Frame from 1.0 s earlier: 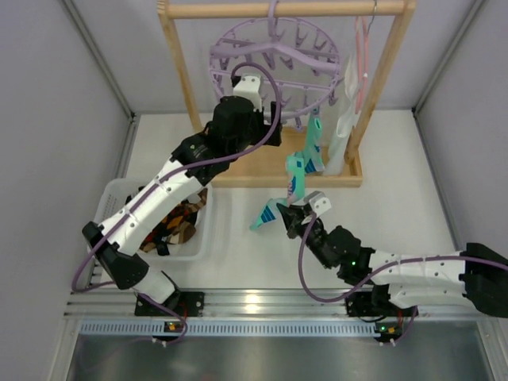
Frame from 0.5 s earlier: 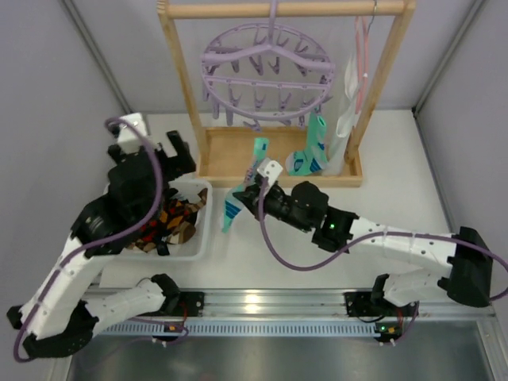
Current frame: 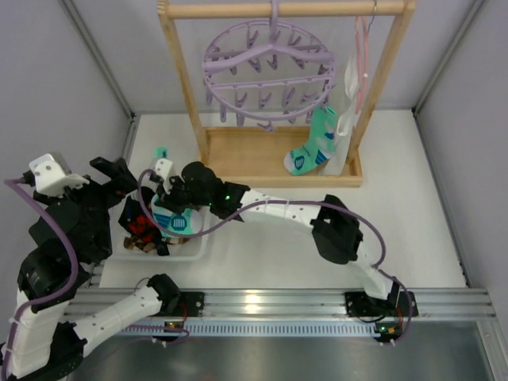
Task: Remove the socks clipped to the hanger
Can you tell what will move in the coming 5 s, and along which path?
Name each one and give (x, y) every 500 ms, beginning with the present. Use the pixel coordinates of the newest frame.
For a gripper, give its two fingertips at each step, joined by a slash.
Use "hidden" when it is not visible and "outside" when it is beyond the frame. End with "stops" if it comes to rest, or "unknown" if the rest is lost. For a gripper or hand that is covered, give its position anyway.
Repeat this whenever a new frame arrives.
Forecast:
teal patterned sock: (170, 205) (171, 216) (171, 222) stops
teal patterned sock: (314, 144) (315, 143) (316, 143) (316, 143) (314, 144) (312, 146) (311, 147) (305, 146) (268, 157) (245, 174) (242, 177)
robot's left gripper: (85, 176)/(120, 158) (98, 183)/(132, 166) (96, 190)/(129, 171) (109, 187)/(143, 172) (144, 199)/(177, 193) (155, 200)/(187, 197) (157, 200)/(188, 198) (162, 186)/(194, 183) (197, 132)/(231, 129) (233, 120)/(268, 123) (239, 118)/(269, 122)
robot's right gripper: (154, 205)/(155, 204) (156, 221)/(156, 220) (162, 232)/(170, 215) (222, 212)/(239, 191) (309, 173)/(330, 167) (316, 155)/(332, 151) (316, 145)/(324, 142) (305, 153)/(306, 152) (267, 174)/(267, 174) (248, 176)/(249, 176) (245, 178)/(246, 177)

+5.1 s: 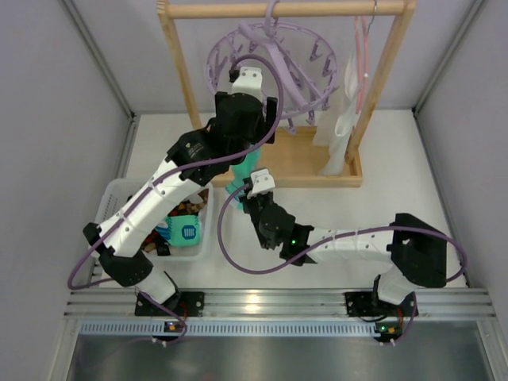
teal patterned sock: (242, 176) (237, 180) (239, 185) (256, 203) (237, 205) (165, 213) (162, 222) (165, 221) stops
robot's left gripper: (237, 118)/(268, 121) (239, 119)/(265, 123) (249, 122)/(256, 123) (238, 121)/(267, 125) (145, 144)/(182, 136) (92, 170)/(126, 151) (83, 187)/(115, 164) (95, 182)/(128, 162) (145, 185)/(178, 181) (138, 201)/(169, 193) (141, 201)/(172, 195)
robot's right gripper: (245, 178)/(246, 177) (240, 177)/(241, 177) (238, 183)/(239, 183) (262, 204)/(263, 204) (240, 182)/(240, 182) (152, 191)/(153, 190) (160, 219)/(161, 218) (169, 222)/(181, 201) (261, 197)/(287, 180) (359, 186)/(396, 186) (368, 196)/(405, 197)

